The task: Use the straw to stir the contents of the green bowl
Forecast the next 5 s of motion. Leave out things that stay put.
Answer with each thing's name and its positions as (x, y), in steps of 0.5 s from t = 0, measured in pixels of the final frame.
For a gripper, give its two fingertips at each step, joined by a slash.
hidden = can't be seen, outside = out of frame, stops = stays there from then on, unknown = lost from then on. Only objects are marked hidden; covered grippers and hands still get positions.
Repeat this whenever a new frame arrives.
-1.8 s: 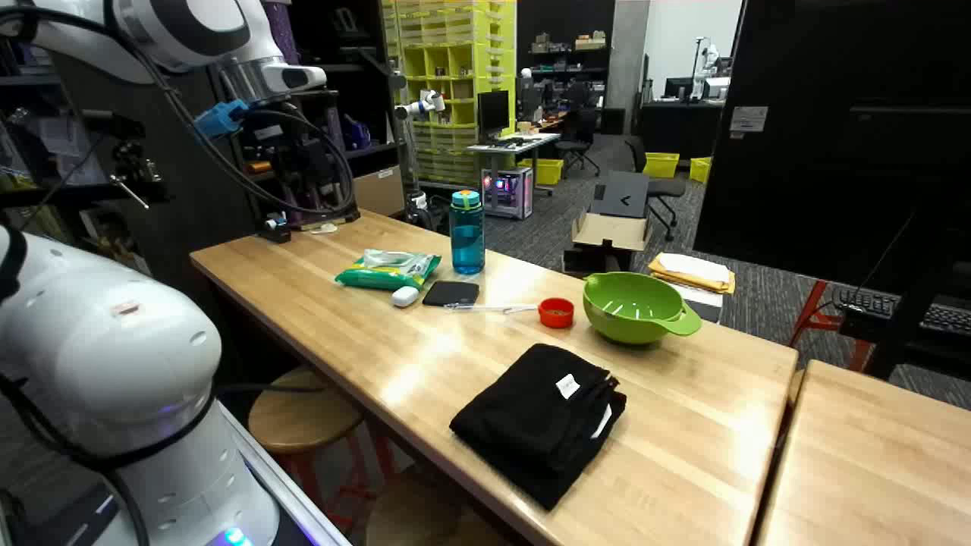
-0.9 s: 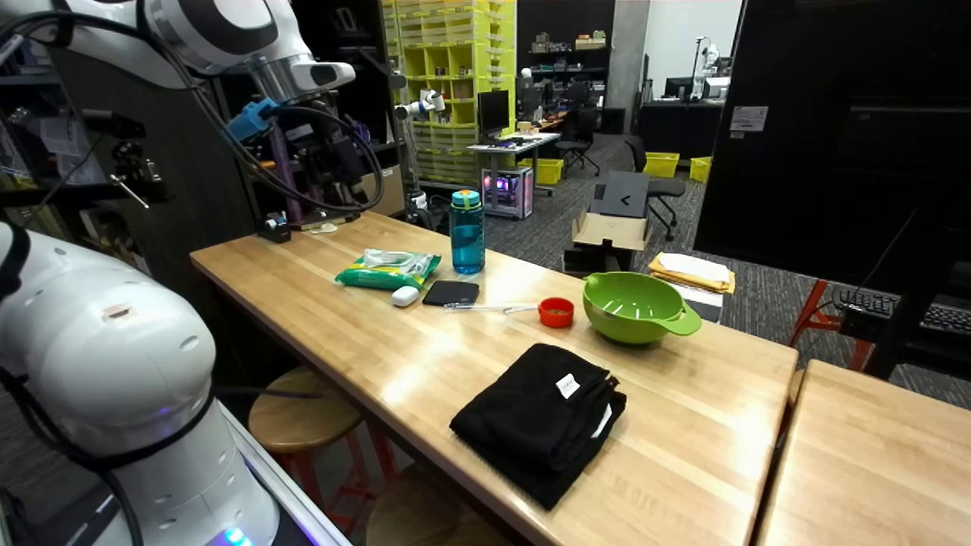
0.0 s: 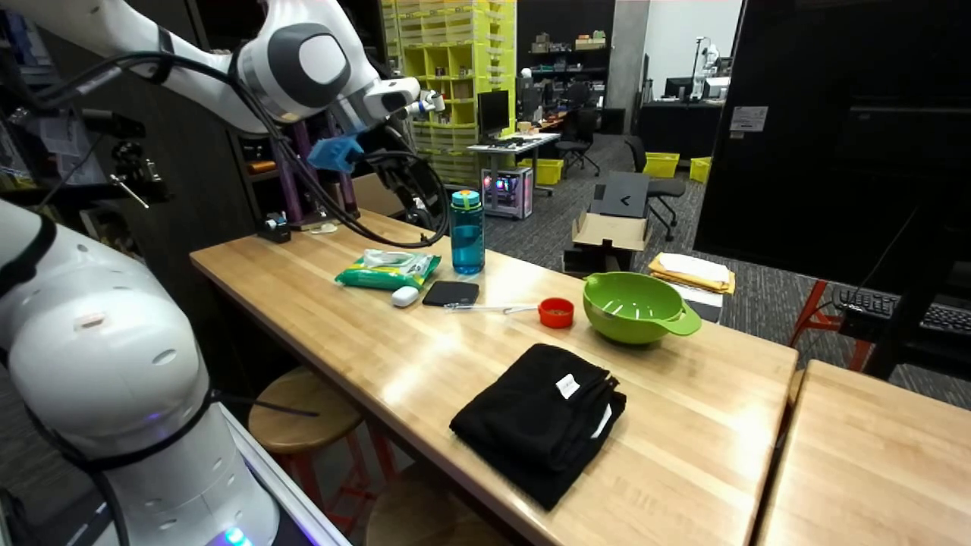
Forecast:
gripper: (438, 215)/(413, 209) (465, 237)/(444, 225) (497, 233)/(475, 218) (525, 228)/(500, 214) (527, 239)/(502, 223) (527, 238)/(502, 223) (532, 241)/(508, 225) (539, 245)/(516, 228) (541, 263)/(519, 245) (537, 279)/(516, 261) (535, 286)/(515, 268)

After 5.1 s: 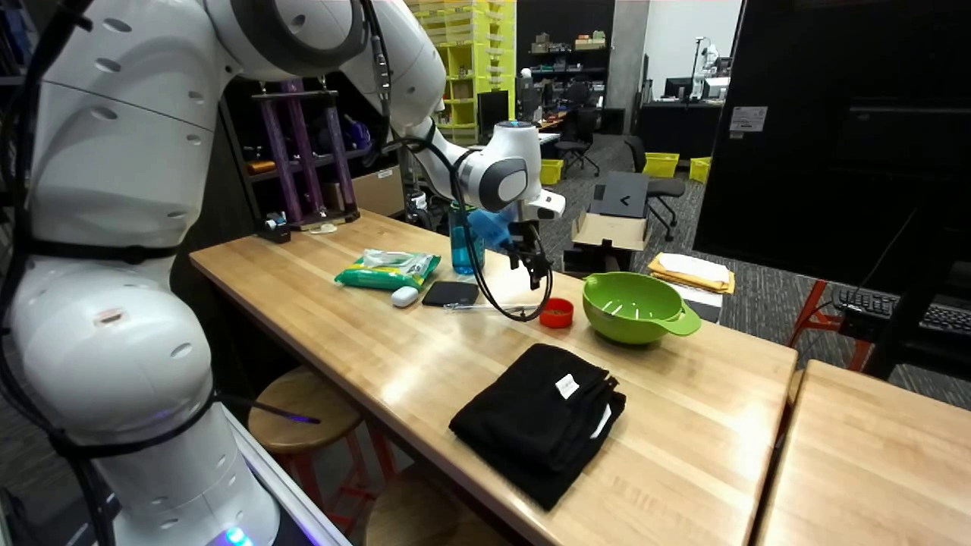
gripper: (535, 287)/(516, 269) (536, 294)/(517, 276) (537, 301)/(519, 282) (542, 305)/(524, 286) (542, 306)/(523, 287) (537, 306)/(518, 287) (535, 305)/(516, 286) (536, 308)/(517, 289) (536, 308)/(518, 290) (535, 310)/(522, 291) (537, 309)/(528, 294)

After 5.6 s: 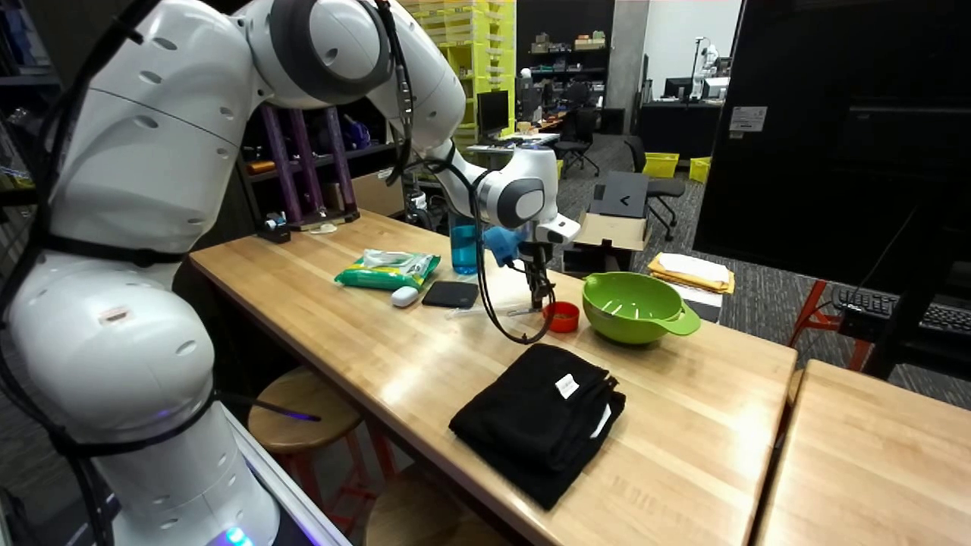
clear plastic straw: (495, 311) (491, 299) (490, 286) (501, 270) (513, 256) (528, 245) (552, 237) (577, 229) (601, 221) (615, 225) (630, 229)
gripper: (538, 307)/(537, 305) (530, 298)/(529, 297) (534, 279)/(533, 278) (547, 258)/(546, 257) (558, 239)/(557, 238) (576, 219)/(574, 219) (605, 203)/(604, 203) (619, 194)/(617, 194) (636, 186)/(634, 186) (653, 184)/(651, 184) (663, 189)/(661, 189)

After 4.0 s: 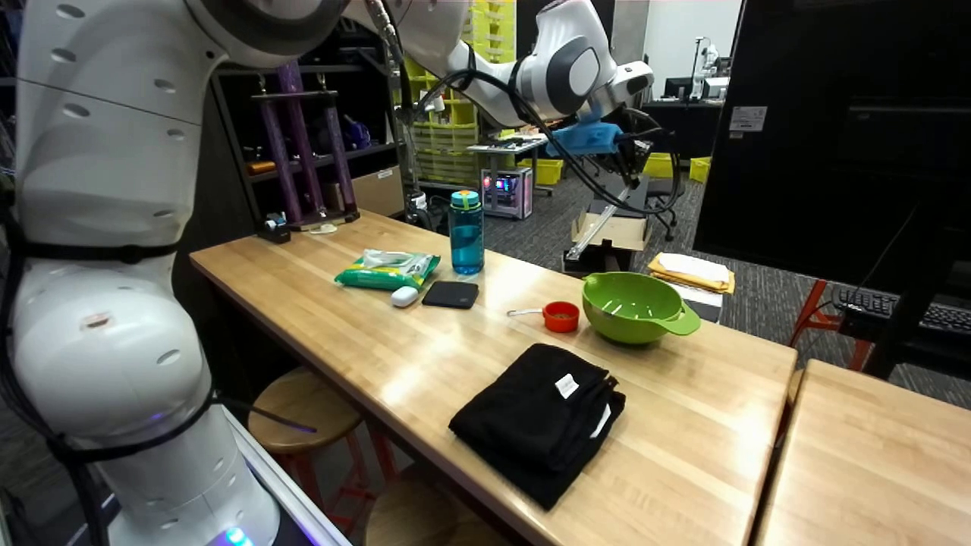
clear plastic straw: (601, 221) (615, 225) (630, 229) (640, 232) (648, 238) (652, 249) (650, 264) (648, 273) (646, 278) (644, 283) (633, 279)
gripper: (636, 186)/(634, 186) (653, 184)/(651, 184) (663, 189)/(661, 189) (670, 189)/(668, 189) (676, 191)/(673, 191) (677, 203)/(675, 203) (675, 220)/(672, 220) (673, 225)/(670, 226) (666, 234)/(663, 234) (657, 242)/(655, 242) (637, 245)/(635, 245)

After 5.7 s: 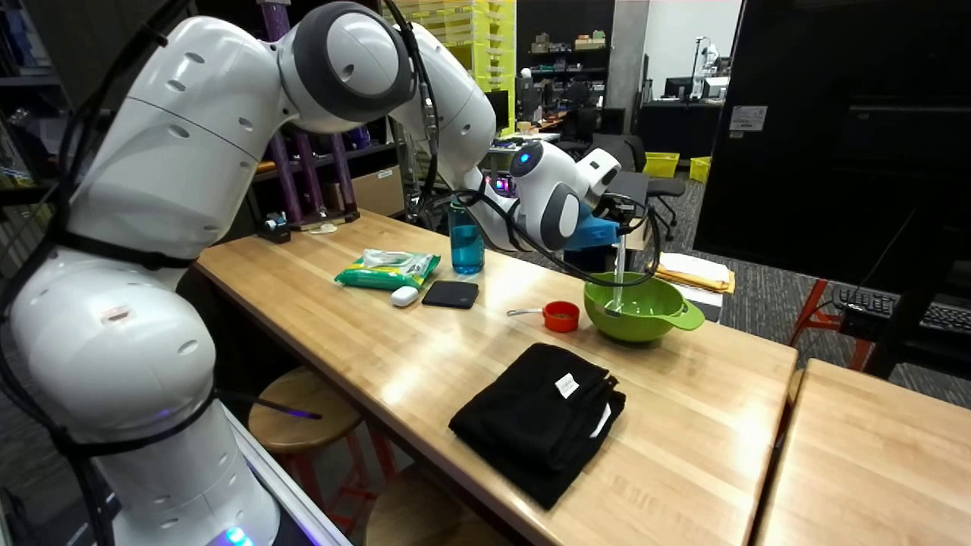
clear plastic straw: (619, 273) (638, 263) (657, 253) (641, 265) (639, 276) (629, 277) (621, 275) (630, 272) (639, 276) (624, 280) (624, 276)
gripper: (626, 225)/(624, 225) (649, 210)/(647, 211) (666, 199)/(664, 199) (651, 213)/(649, 214) (651, 226)/(649, 226) (637, 239)/(635, 240) (623, 236)/(621, 236) (640, 224)/(638, 224) (650, 228)/(648, 229) (631, 245)/(629, 245) (629, 233)/(627, 234)

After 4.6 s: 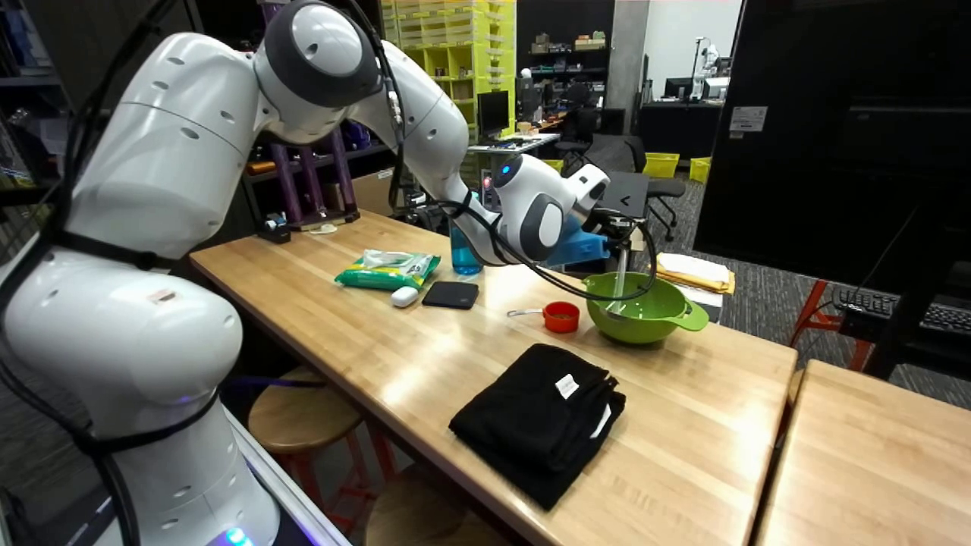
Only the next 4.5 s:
clear plastic straw: (621, 281) (625, 275) (618, 254) (610, 233) (582, 246) (544, 275) (507, 299) (474, 309) (466, 305) (466, 307)
gripper: (628, 244)/(626, 244) (633, 230)/(631, 231) (650, 228)/(648, 229) (630, 197)/(628, 197) (599, 183)/(598, 184) (565, 232)/(563, 232) (544, 257)/(542, 257) (513, 274)/(511, 274) stops

